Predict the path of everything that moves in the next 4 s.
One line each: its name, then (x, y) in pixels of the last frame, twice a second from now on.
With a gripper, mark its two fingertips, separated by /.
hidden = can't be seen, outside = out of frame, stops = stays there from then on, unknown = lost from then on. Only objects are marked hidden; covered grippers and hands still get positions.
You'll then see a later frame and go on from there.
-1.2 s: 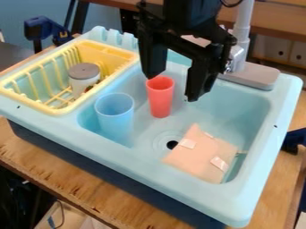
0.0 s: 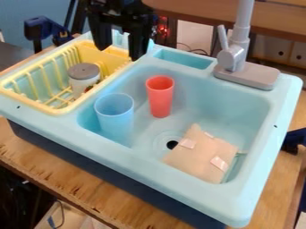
white can with gray lid: (85, 82) (85, 82) (85, 82) (85, 82) (84, 82) (79, 85) (68, 92) (60, 97) (59, 98)
black robot gripper: (103, 49)/(136, 60) (91, 47)/(123, 55) (83, 48)/(114, 55) (82, 55)/(111, 62) (79, 64)/(109, 72) (72, 77)/(101, 86) (60, 87)/(92, 97) (52, 90)/(85, 100) (61, 59)/(95, 67)

